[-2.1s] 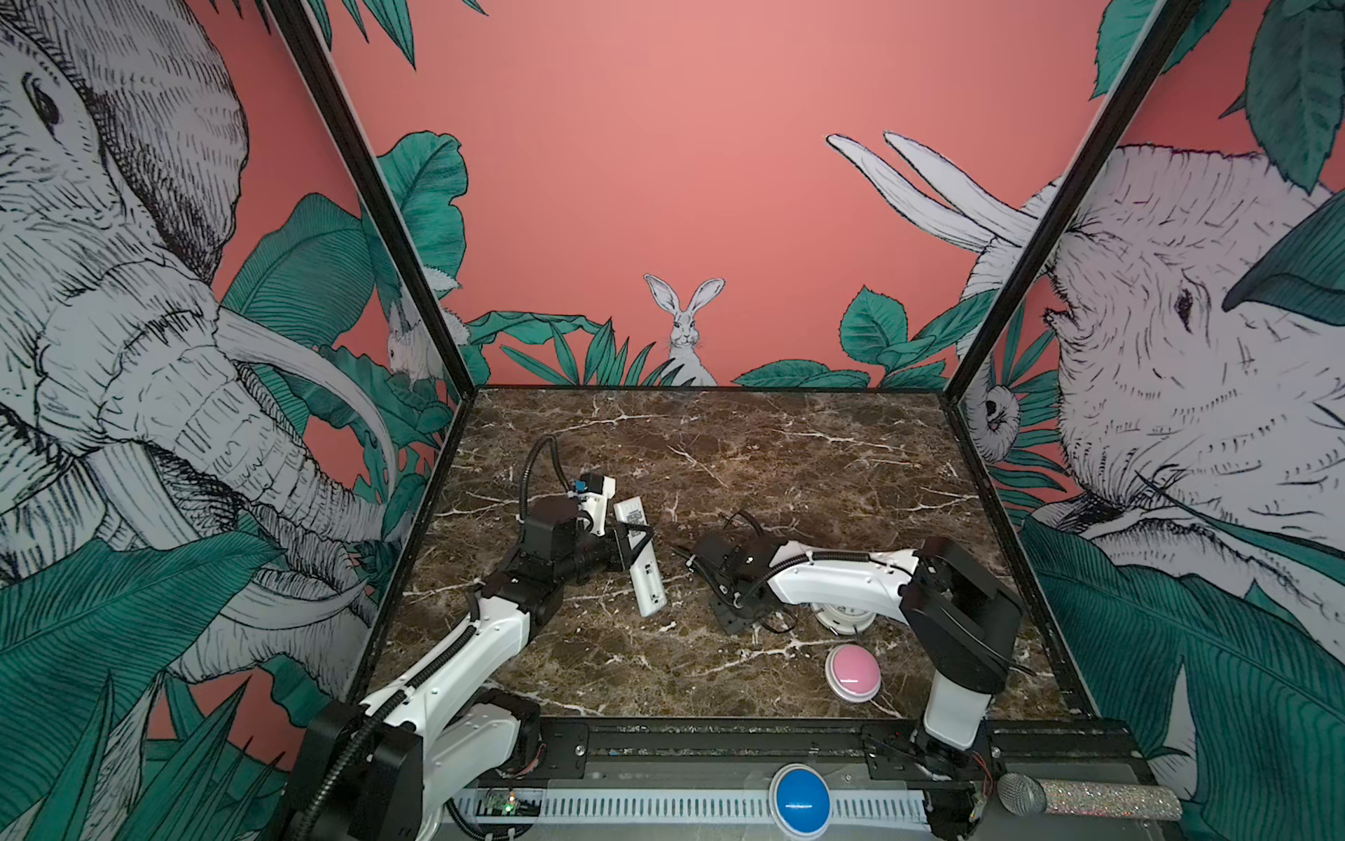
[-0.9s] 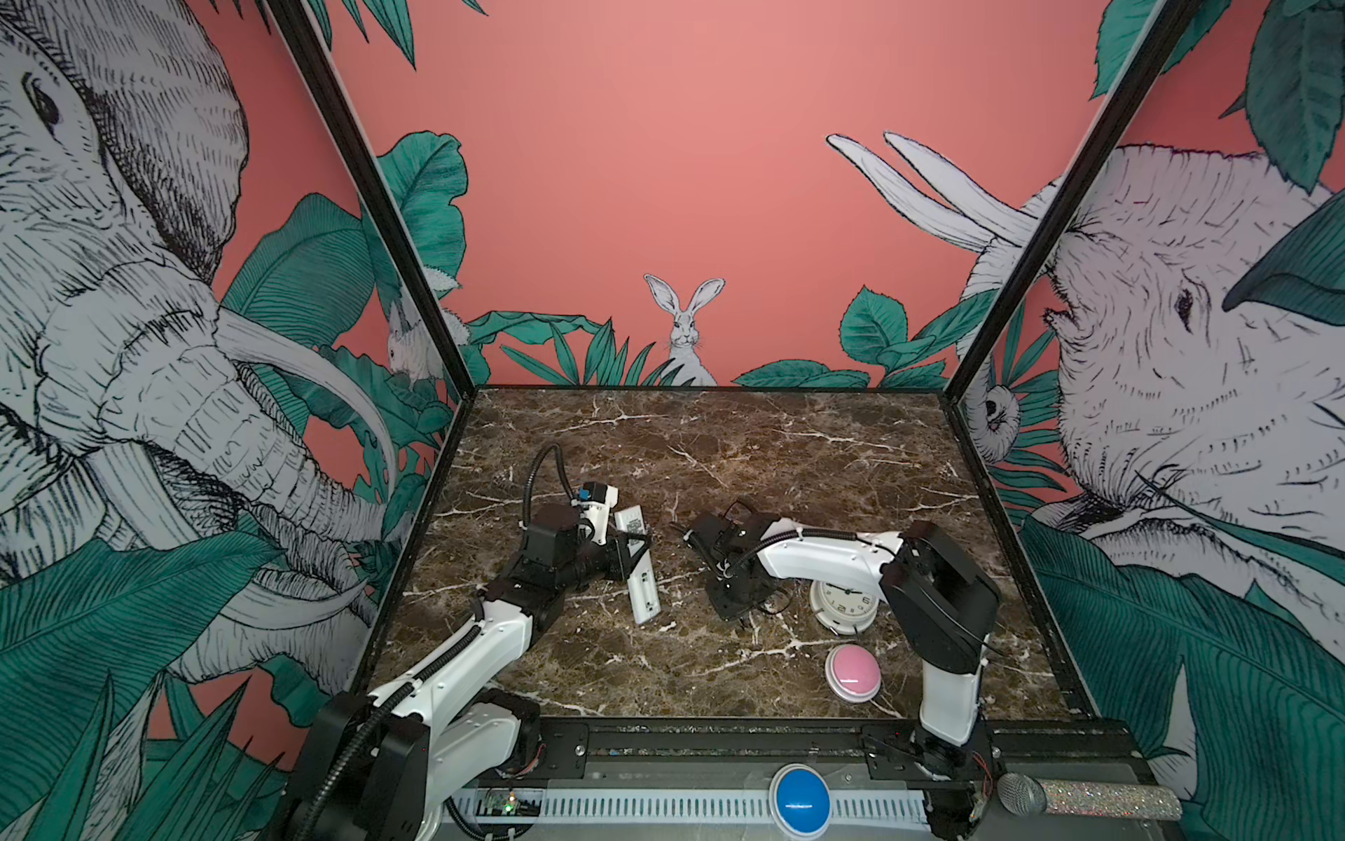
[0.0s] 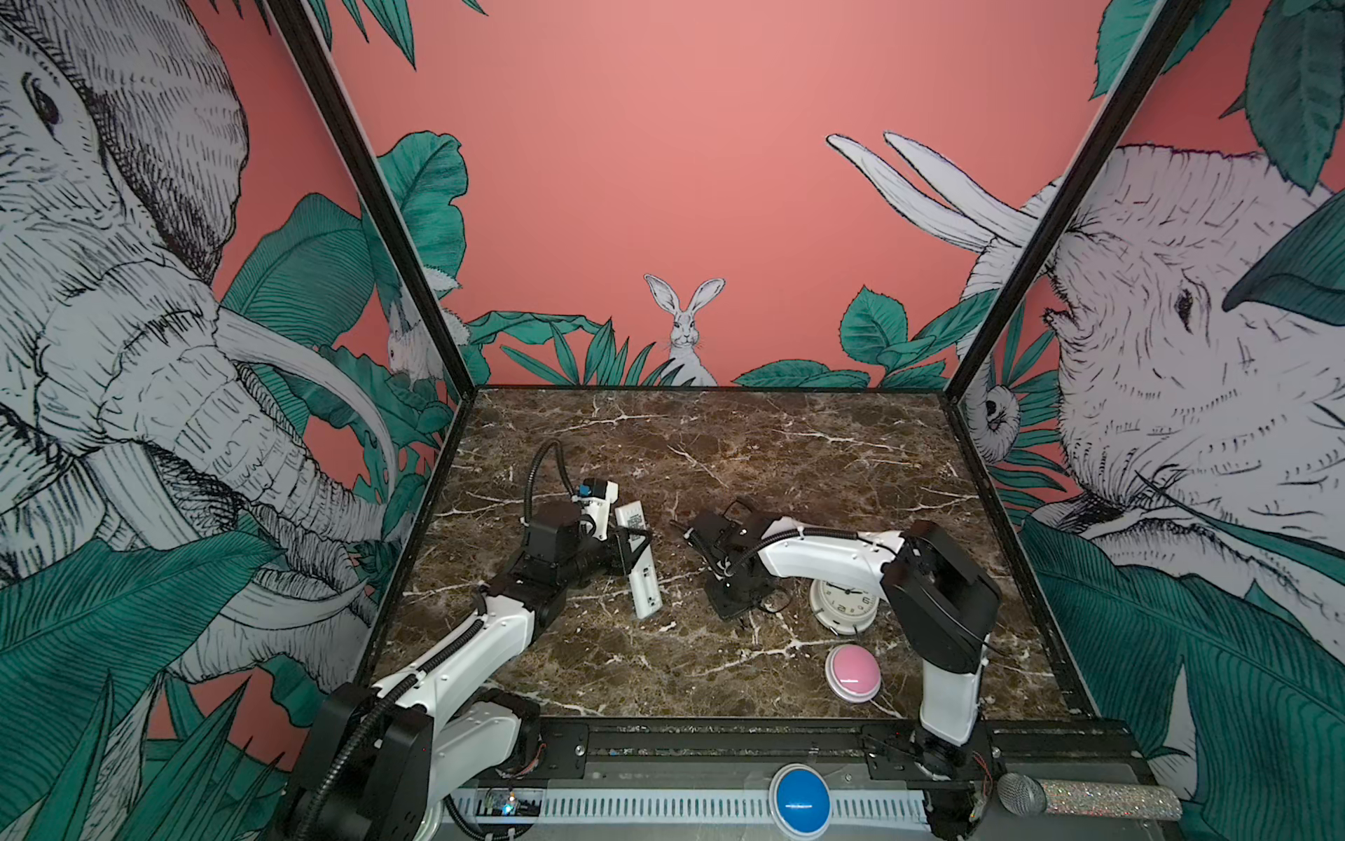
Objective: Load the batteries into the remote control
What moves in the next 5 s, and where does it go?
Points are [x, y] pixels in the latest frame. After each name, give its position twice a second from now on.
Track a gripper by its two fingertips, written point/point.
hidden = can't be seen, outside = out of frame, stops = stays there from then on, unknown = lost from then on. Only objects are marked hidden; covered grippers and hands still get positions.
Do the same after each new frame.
white remote control: [639, 559] [641, 555] [641, 547] [642, 538] [645, 529] stops
small dark battery: [736, 618] [727, 601] [710, 575] [694, 559] [680, 550] [675, 548] [671, 546] [667, 545] stops
robot's left gripper: [645, 535]/[651, 535] [646, 530]/[652, 529] [644, 523]/[650, 521] [646, 512]/[651, 510] [649, 502]/[653, 501] stops
robot's right gripper: [730, 609]/[733, 608] [719, 586]/[721, 585] [701, 562]/[703, 560] [685, 544]/[686, 542] [671, 546]/[672, 545] [666, 551]/[668, 550] [666, 541]/[668, 540] [662, 537]/[664, 535] [661, 540]/[662, 538] stops

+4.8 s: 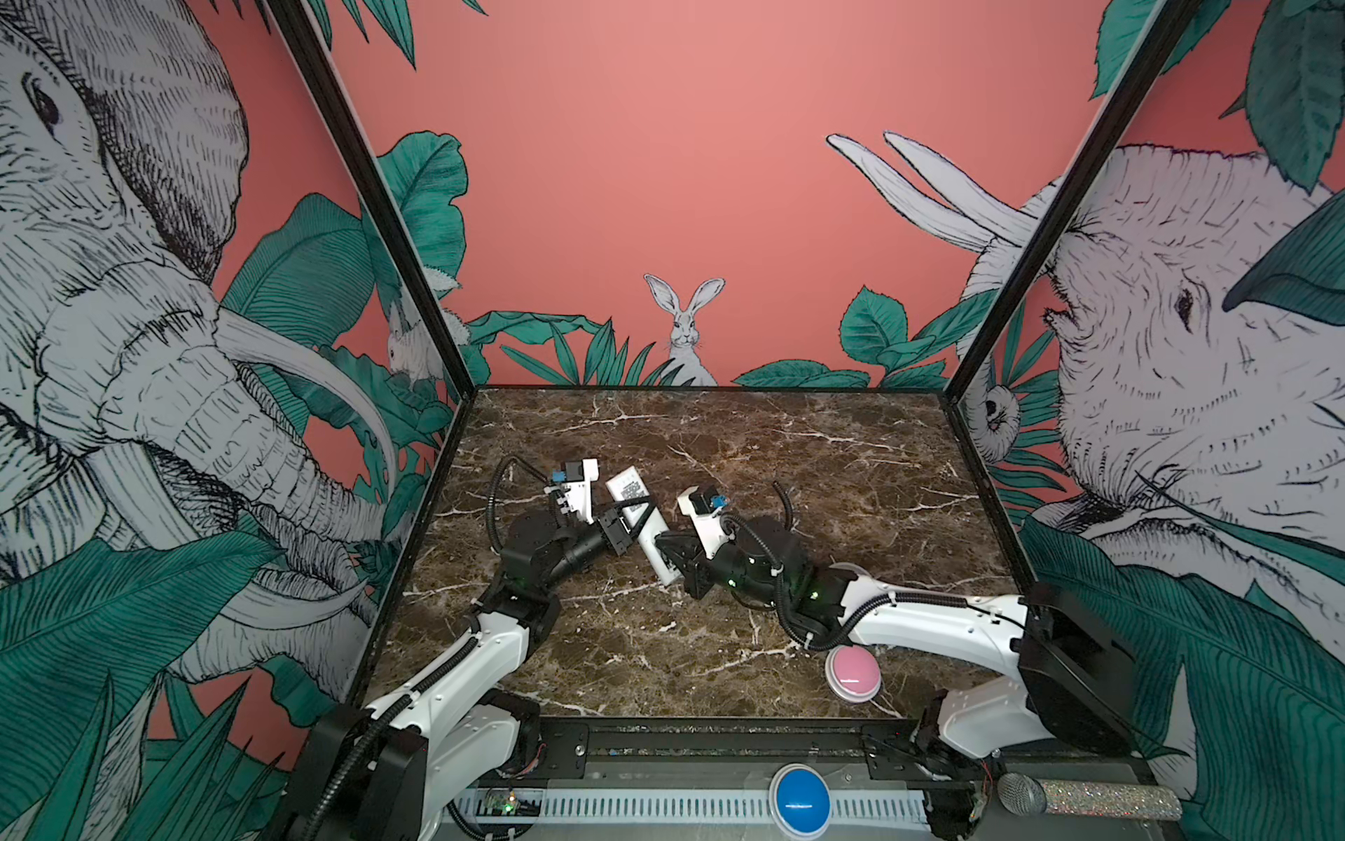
robot's right gripper: [657, 544]/[659, 542] [651, 548]/[657, 542] [646, 555]/[659, 542] [646, 557]/[662, 541] [647, 558]/[666, 539] [651, 559]/[671, 538] [664, 568]/[682, 538] [682, 570]/[689, 540] [687, 568]/[688, 542] [679, 569]/[678, 550] [671, 569]/[670, 553]

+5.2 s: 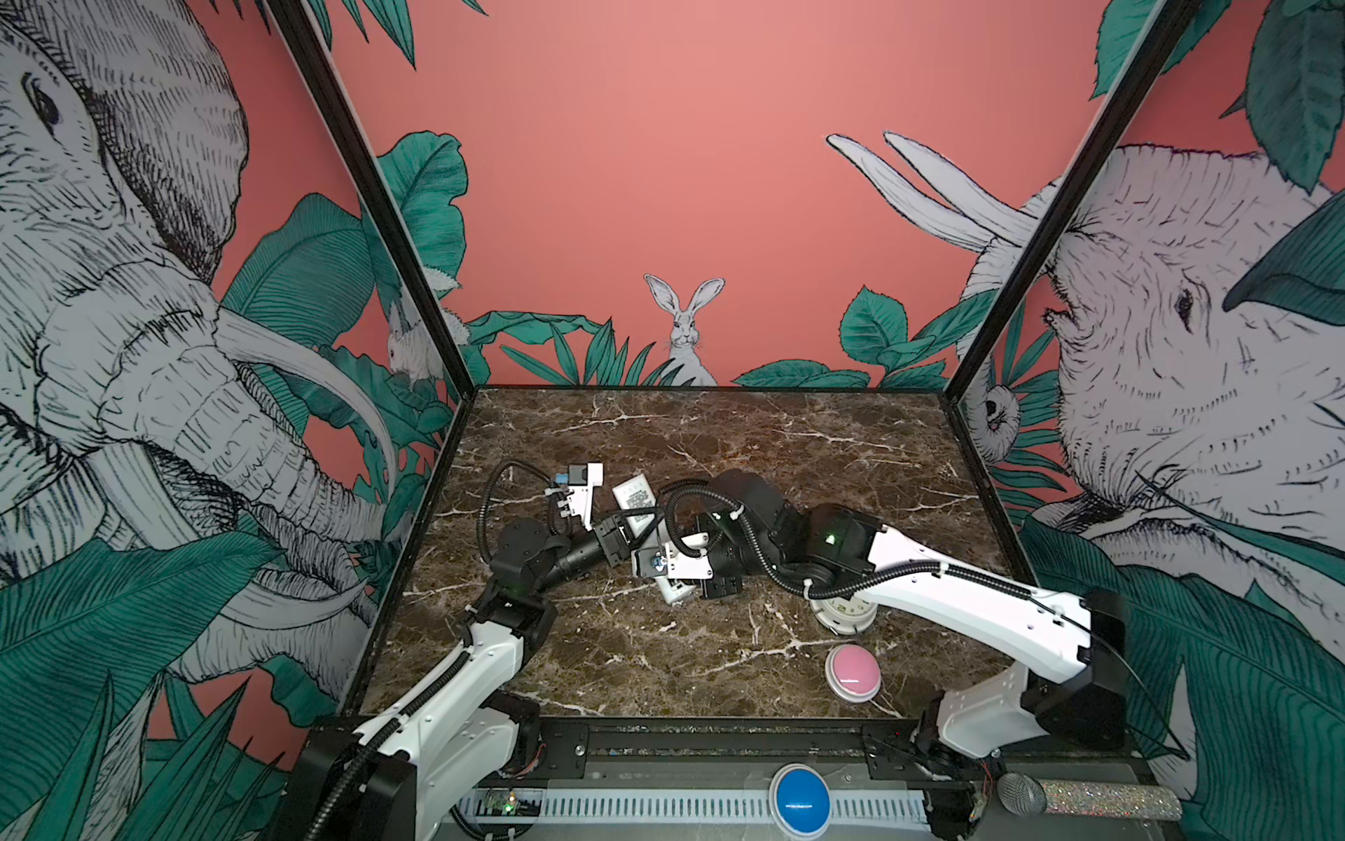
robot's right gripper: [667, 569]/[666, 554] [666, 570]/[664, 557] [664, 569]/[663, 558] [664, 567]/[663, 558] [663, 566]/[662, 558] [663, 568]/[662, 560] [663, 568]/[662, 560] [663, 572]/[661, 553] [670, 559]/[675, 527] [715, 508]/[733, 482] [725, 515]/[744, 496]

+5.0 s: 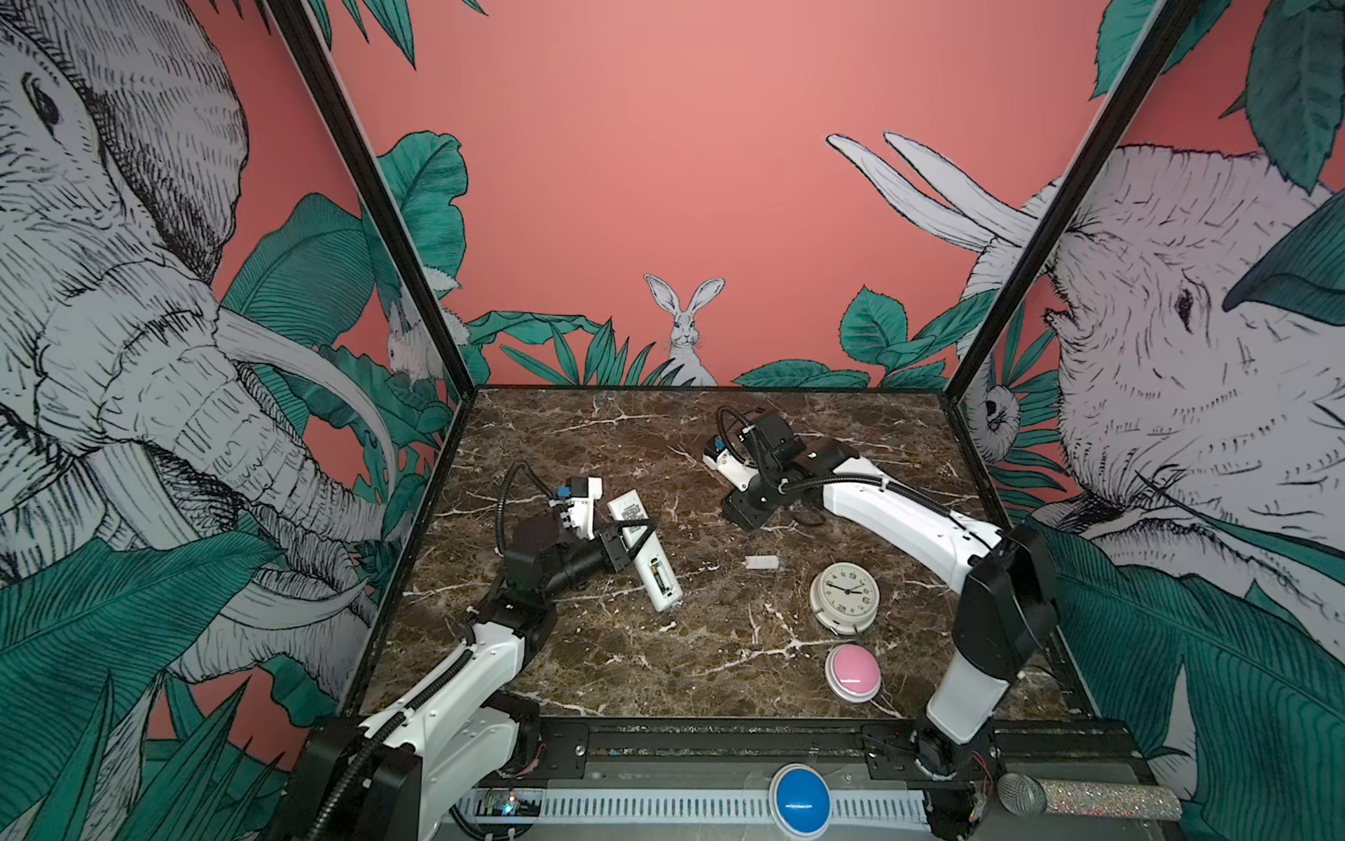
small dark battery: [738, 528] [738, 528] [738, 528] [738, 528] [738, 528] [738, 528] [740, 534] [729, 545] [710, 552] [694, 560] [680, 563]
robot's right gripper: [725, 515]/[744, 496] [723, 518]/[741, 504] [726, 528]/[742, 516] [727, 527]/[739, 518] [730, 525]/[737, 519] [733, 523]/[735, 521] [734, 534]/[736, 533] [717, 536]/[719, 534] [697, 541]/[699, 539] [687, 553]/[689, 551] [678, 559]/[680, 557]

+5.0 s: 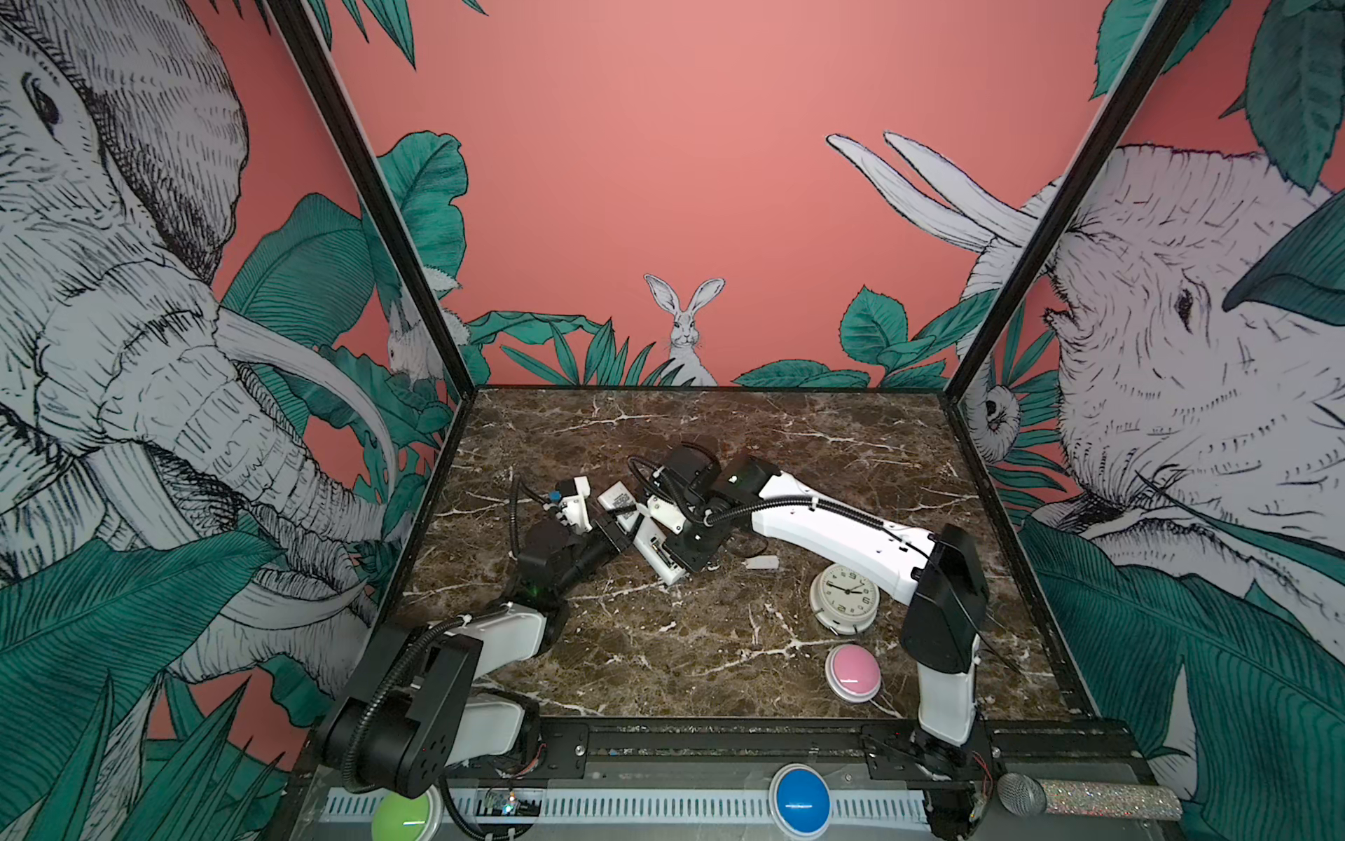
robot's right gripper: [679, 559]/[681, 557] [678, 563]/[680, 561] [675, 563]/[677, 561] [673, 562]/[675, 560] [673, 564]/[675, 562] [673, 566]/[675, 564] [668, 566]/[675, 559] [661, 560]/[672, 549] [660, 559]/[671, 547] [683, 585]/[688, 566] [693, 589]/[695, 568]

